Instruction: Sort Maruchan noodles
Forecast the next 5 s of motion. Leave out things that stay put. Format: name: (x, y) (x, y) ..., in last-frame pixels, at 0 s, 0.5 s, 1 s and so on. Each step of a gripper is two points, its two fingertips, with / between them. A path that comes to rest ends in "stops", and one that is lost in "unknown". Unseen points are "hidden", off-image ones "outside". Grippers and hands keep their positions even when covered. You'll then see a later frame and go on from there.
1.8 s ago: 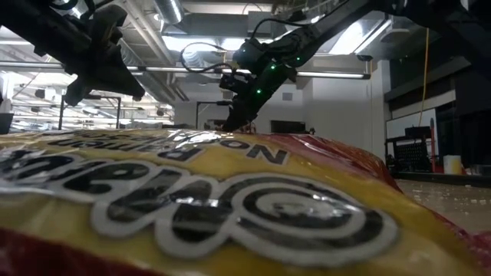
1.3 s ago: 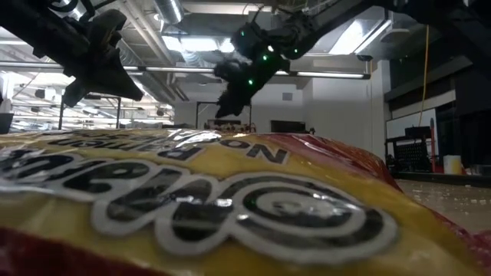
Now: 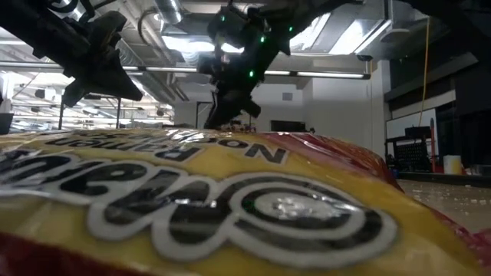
blue and yellow ramen packet: hidden hidden (338, 169) (338, 169) (338, 169) (339, 167) (341, 165) (337, 163) (333, 162) stops
robot's left gripper: (143, 97)/(143, 97) (145, 88)/(145, 88) (141, 38)/(141, 38) (157, 31)/(155, 12) (144, 46)/(137, 23) (196, 153)/(196, 146) (204, 206)/(206, 204) (204, 210)/(207, 208) stops
robot's right gripper: (207, 123)/(207, 123) (224, 108)/(223, 109) (399, 104)/(393, 107) outside/(463, 202) (400, 184)/(359, 179) (343, 157)/(332, 166) (319, 154)/(338, 168) (302, 166)/(343, 184) (278, 148)/(320, 177) (309, 107)/(351, 143) (295, 135)/(336, 183)

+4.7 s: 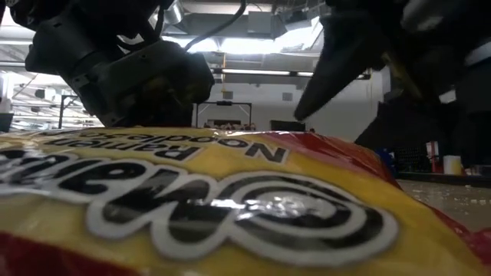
blue and yellow ramen packet: (330, 161) (330, 161) (322, 155) (321, 143) (314, 116) (272, 69) (228, 94) (216, 111) (214, 102) (212, 94) (210, 106)
robot's left gripper: (205, 211)/(207, 210) (207, 211)/(208, 210) (216, 205)/(216, 205) (215, 196)/(216, 196) (194, 95)/(194, 94) outside outside outside outside outside outside
robot's right gripper: (295, 116)/(337, 161) (286, 146)/(329, 198) (258, 140)/(295, 190) (265, 149)/(279, 168) (277, 103)/(287, 118) (269, 29)/(276, 41) (242, 77)/(249, 84) (217, 85)/(224, 91) (211, 82)/(220, 83) (213, 78)/(215, 79) (215, 98)/(213, 99)

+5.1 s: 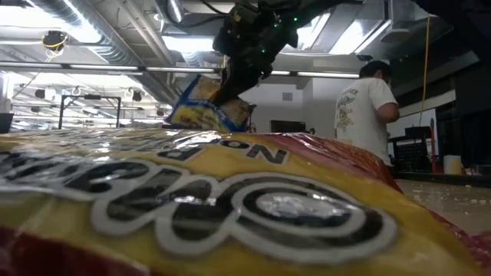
blue and yellow ramen packet: (209, 109) (210, 114) (214, 127) (213, 130) (216, 129) (216, 132) (216, 135) hidden hidden hidden hidden
robot's right gripper: (214, 97)/(212, 98) (218, 104)/(215, 106) (223, 123)/(217, 124) (225, 125)/(217, 124) (232, 113)/(228, 114) (242, 122)/(238, 124) (238, 126)/(229, 128) (236, 119)/(228, 119) (218, 124)/(216, 123) (227, 124)/(224, 125) (262, 26)/(256, 34)

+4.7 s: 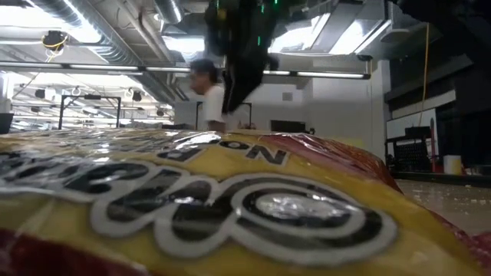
robot's left gripper: outside outside outside (1, 158)/outside (74, 178)/(21, 197) (86, 180)/(48, 195) (80, 182)/(38, 196) (92, 175)/(51, 187) (125, 178)/(93, 188) (138, 189)/(108, 201) (146, 185)/(117, 198)
robot's right gripper: (229, 102)/(225, 103) outside outside outside outside (334, 83)/(356, 104) (252, 81)/(290, 122) (228, 113)/(269, 157) (221, 132)/(264, 176) (218, 156)/(262, 197) (221, 170)/(247, 195)

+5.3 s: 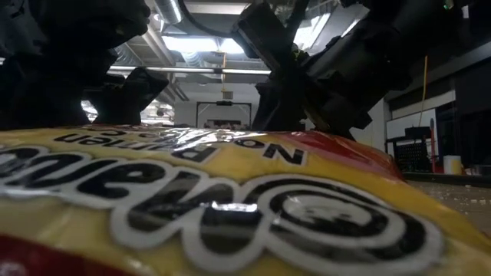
red and yellow ramen packet: (219, 205) (217, 204) (213, 204) (209, 205) (209, 205) (209, 205) (209, 205) (209, 205) (210, 205) (214, 204) (218, 203)
blue and yellow ramen packet: hidden (142, 129) (172, 117) (203, 105) (225, 113) (229, 129) stops
robot's left gripper: (150, 170)/(124, 179) (163, 120)/(141, 121) (164, 30)/(155, 24) outside outside outside outside outside outside (24, 47)/outside outside
robot's right gripper: (224, 171)/(239, 187) (189, 124)/(205, 141) (155, 81)/(169, 97) (210, 81)/(220, 87) (236, 96)/(244, 99) (244, 129)/(254, 133) (266, 96)/(285, 105) outside/(314, 27) outside/(272, 28) (239, 98)/(256, 129) (257, 139)/(248, 183)

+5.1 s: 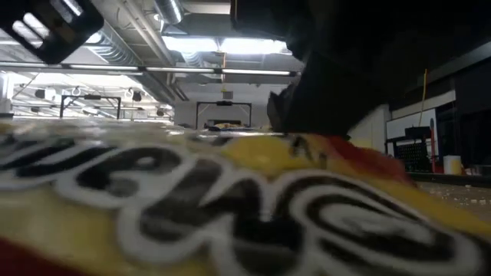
red and yellow ramen packet: (219, 203) (242, 150) (196, 173) (222, 196) (222, 196) (222, 196) (229, 193) (228, 188) (227, 182) (225, 173) (192, 161)
robot's left gripper: outside (49, 2)/outside outside outside (83, 4)/outside (110, 116)/(59, 83) (158, 153)/(136, 137) (165, 158)/(148, 145) (158, 173)/(142, 164) (172, 170)/(162, 161) (181, 103)/(170, 74)
robot's right gripper: (277, 158)/(255, 198) (248, 194)/(247, 199) (233, 164)/(233, 164) (258, 85)/(258, 85) (305, 122)/(309, 136) (259, 111)/(296, 147) (263, 128)/(303, 159) (253, 129)/(293, 166) (231, 141)/(274, 186) (253, 181)/(262, 190) (221, 129)/(222, 129)

